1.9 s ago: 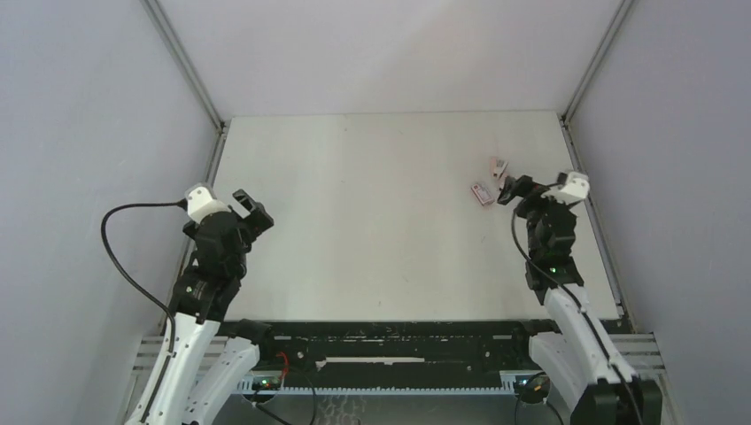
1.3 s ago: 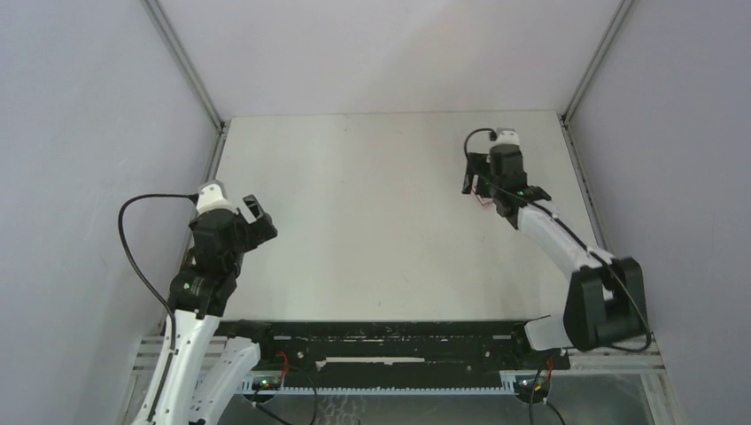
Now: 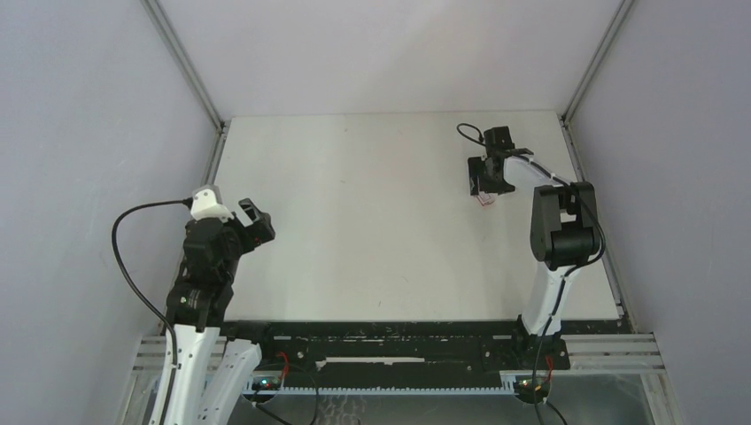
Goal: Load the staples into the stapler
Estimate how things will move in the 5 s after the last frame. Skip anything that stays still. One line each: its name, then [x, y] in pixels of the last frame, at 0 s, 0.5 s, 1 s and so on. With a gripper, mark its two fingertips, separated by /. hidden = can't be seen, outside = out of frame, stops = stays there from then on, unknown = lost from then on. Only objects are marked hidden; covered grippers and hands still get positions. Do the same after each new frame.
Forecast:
red and white staple box: [481, 194] [474, 194] [467, 195] [424, 217] [395, 232] [395, 234] [395, 230] stops
robot's left gripper: [233, 228]/[266, 215] [235, 228]/[268, 215] [235, 228]/[268, 215] [238, 228]/[270, 215] [242, 227]/[274, 215] [244, 226]/[276, 215] [245, 225]/[277, 214] [327, 208]/[353, 212] [369, 203]/[385, 206] [377, 219]/[386, 219] [381, 222]/[387, 222]
robot's right gripper: [476, 194]/[497, 192] [477, 198]/[493, 197] [470, 199]/[480, 198] [409, 217]/[419, 211] [401, 241]/[417, 227] [397, 247]/[414, 232] [417, 226]/[438, 216] [423, 225]/[443, 221] [419, 226]/[425, 227] [411, 218]/[416, 219] [409, 223]/[412, 224]

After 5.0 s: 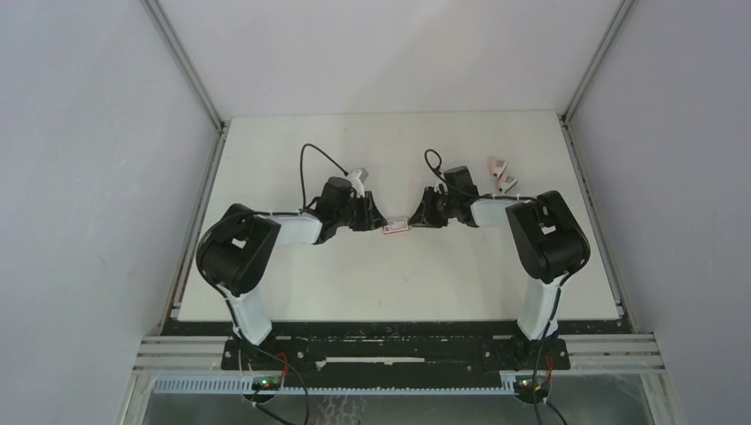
red and white staple box: [397, 225] [397, 228] [398, 230] [399, 235] [399, 243] [400, 243] [401, 243] [403, 242] [406, 241] [409, 239] [412, 237]
robot's left gripper: [382, 222]/[386, 222] [383, 225]/[385, 225] [383, 226]/[384, 226] [371, 214]/[386, 221] [386, 233]/[399, 245] [392, 238]/[404, 252] stops
robot's right gripper: [409, 223]/[412, 223] [408, 225]/[410, 225] [408, 226]/[408, 226] [413, 231]/[413, 231] [412, 239]/[413, 239] [413, 239]/[413, 239] [413, 239]/[413, 239] [415, 237]/[415, 237] [420, 235]/[420, 235] [429, 231]/[429, 231] [435, 228]/[435, 229]

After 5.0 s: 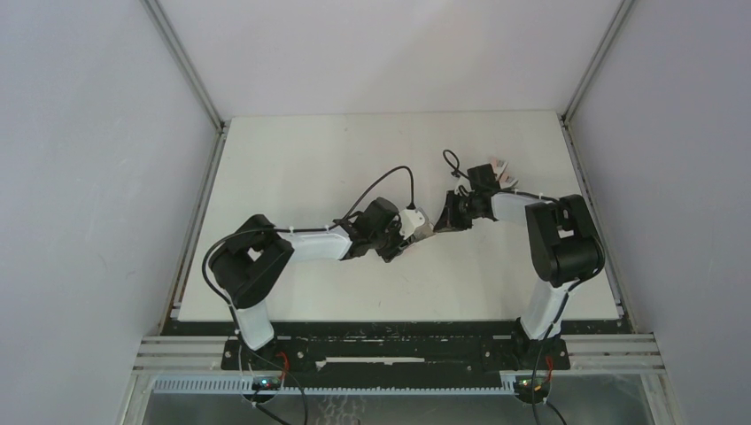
pink mini stapler: [507, 183] [507, 183] [507, 183] hidden [507, 183] [507, 183] [506, 188] [447, 206] [413, 230] [408, 234] [407, 237]
robot's left gripper: [394, 240]/[401, 252] [391, 237]/[399, 250] [378, 226]/[392, 243] [285, 180]/[315, 183] [274, 206]/[304, 203] [268, 205]/[298, 201] [278, 209]/[304, 206] [360, 216]/[380, 220] [386, 224]/[403, 228] [397, 230]/[405, 232] [403, 234]/[406, 235]
robot's right gripper: [436, 228]/[436, 228] [440, 226]/[440, 226] [442, 219]/[457, 221] [491, 179]/[517, 188] [492, 175]/[517, 185] [501, 186]/[518, 194] [501, 193]/[509, 197] [440, 219]/[448, 217] [407, 246]/[414, 240] [401, 250]/[409, 244] [401, 251]/[410, 244]

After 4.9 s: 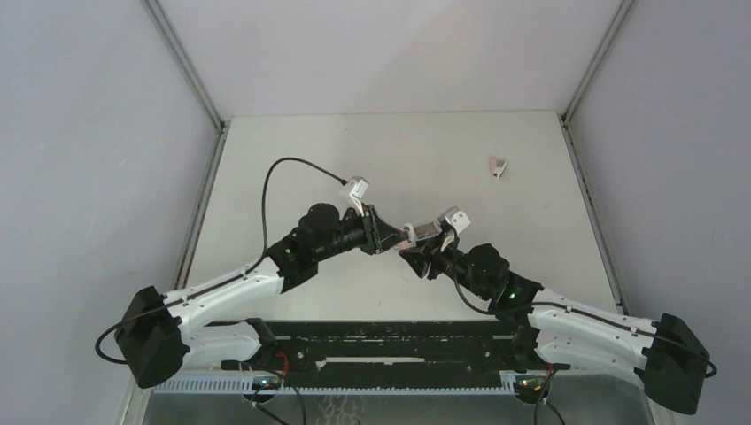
pink mini stapler: [407, 236] [401, 245] [401, 255] [400, 263] [399, 266] [398, 267] [399, 266] [406, 252] [414, 244] stops
robot's left gripper: [403, 234]/[406, 235] [396, 242]/[399, 247] [398, 258]/[401, 263] [398, 262]/[401, 268] [398, 265]/[401, 271] [396, 266]/[399, 272] [396, 266]/[398, 272] [386, 240]/[406, 261] [390, 237]/[415, 242] [393, 234]/[407, 235] [385, 242]/[397, 243]
robot's right gripper: [401, 251]/[408, 245] [415, 237]/[430, 230] [408, 263]/[415, 261] [409, 263]/[412, 262] [408, 263]/[411, 263] [406, 265]/[409, 265] [405, 267]/[406, 267] [414, 252]/[414, 252] [418, 244]/[418, 244] [423, 242]/[424, 242] [431, 242]/[431, 242]

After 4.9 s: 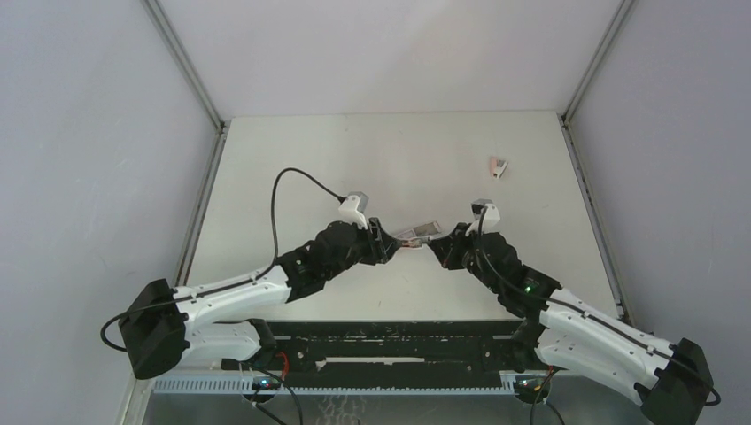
pink mini stapler: [413, 242] [407, 238] [398, 263] [396, 274] [406, 266] [419, 267] stops
robot's left gripper: [387, 240]/[399, 241] [362, 248]/[375, 249] [343, 237]/[360, 238] [346, 242]/[363, 243] [343, 245]/[361, 247] [346, 249]/[363, 251] [365, 254]/[382, 256] [401, 260]/[417, 263] [344, 214]/[367, 216] [287, 211]/[318, 214] [276, 215]/[308, 216]
robot's right gripper: [431, 242]/[431, 242] [432, 237]/[432, 237] [420, 259]/[420, 259] [414, 268]/[418, 269] [430, 260]/[439, 263] [437, 265]/[437, 265] [437, 269]/[437, 269] [436, 270]/[439, 271] [468, 202]/[485, 209] [486, 165]/[507, 172] [489, 166]/[502, 171]

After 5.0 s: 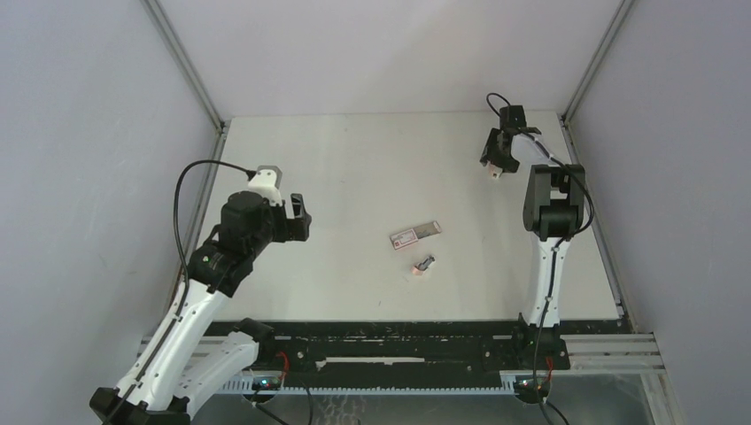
pink mini stapler: [495, 169] [491, 177] [450, 207] [417, 233] [416, 234] [418, 235] [414, 242] [410, 250] [407, 258] stops
robot's left gripper: [277, 215]/[309, 217] [286, 210]/[314, 210] [347, 203]/[367, 207] [390, 224]/[408, 230] [403, 231]/[415, 235] [413, 237]/[413, 237] [401, 239]/[403, 240] [400, 255]/[402, 257] [402, 259]/[404, 262] [400, 262]/[402, 265] [398, 264]/[400, 267]
robot's right gripper: [488, 165]/[504, 170] [487, 178]/[496, 181] [429, 217]/[437, 212] [409, 244]/[416, 236] [408, 243]/[416, 235] [408, 245]/[418, 236] [428, 231]/[442, 223] [414, 251]/[420, 250] [413, 255]/[417, 254] [412, 259]/[414, 258] [408, 261]/[411, 260]

